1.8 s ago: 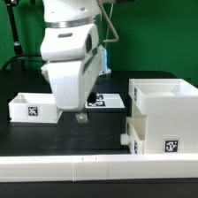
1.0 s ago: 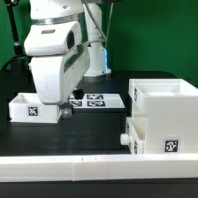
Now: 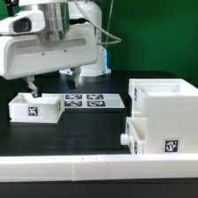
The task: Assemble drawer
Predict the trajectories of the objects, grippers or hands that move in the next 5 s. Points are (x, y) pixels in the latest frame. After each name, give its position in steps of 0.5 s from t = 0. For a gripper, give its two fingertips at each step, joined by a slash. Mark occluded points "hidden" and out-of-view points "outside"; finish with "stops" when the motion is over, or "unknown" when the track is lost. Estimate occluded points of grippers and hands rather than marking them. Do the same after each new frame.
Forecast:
white drawer with knob: (37, 107) (37, 107) (37, 107) (37, 107) (37, 107) (37, 107) (41, 106) (49, 100) (54, 95) (58, 97) (64, 102)
gripper: (39, 96)/(69, 89) (44, 99)/(74, 97) (47, 99)/(76, 98) (52, 101)/(80, 100) (47, 109)/(74, 109) (54, 110)/(70, 110) (61, 110)/(63, 110) (62, 109)/(63, 109) (77, 90)/(79, 90) (76, 93)/(78, 92) (72, 96)/(73, 95)

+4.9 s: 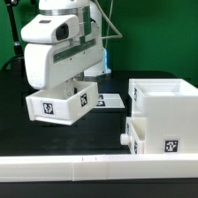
white drawer with knob: (63, 101) (71, 104) (75, 106) (84, 111) (92, 114) (96, 115) (100, 116) (102, 116) (105, 117) (110, 119) (114, 120)
gripper: (73, 95)/(74, 95) (69, 99)/(69, 98) (67, 102)/(67, 101) (72, 104)/(72, 103) (86, 110)/(86, 109) (88, 110)/(88, 109) (91, 109)/(91, 109) (94, 110)/(94, 109) (96, 110)/(96, 109) (100, 113)/(100, 112) (102, 113)/(102, 112)

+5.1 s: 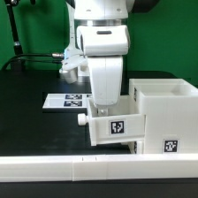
white drawer with knob: (115, 120) (118, 121) (120, 121) (123, 121) (123, 120) (123, 120) (123, 120) (123, 120) (128, 119) (134, 119) (140, 119)
gripper: (102, 113)/(102, 112) (104, 115)/(104, 114) (107, 115)/(106, 114) (106, 114)/(106, 114) (107, 115)/(106, 114) (107, 102)/(102, 92) (70, 96)/(67, 83) (68, 104)/(63, 91) (56, 119)/(54, 102) (75, 121)/(74, 102) (96, 121)/(98, 101)

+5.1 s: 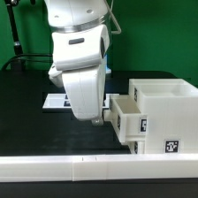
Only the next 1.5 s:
white drawer with knob: (142, 118) (155, 118) (160, 118) (160, 118)
gripper: (99, 121)/(101, 101) (119, 121)/(124, 100) (105, 110)/(112, 91) (95, 93)/(104, 77)

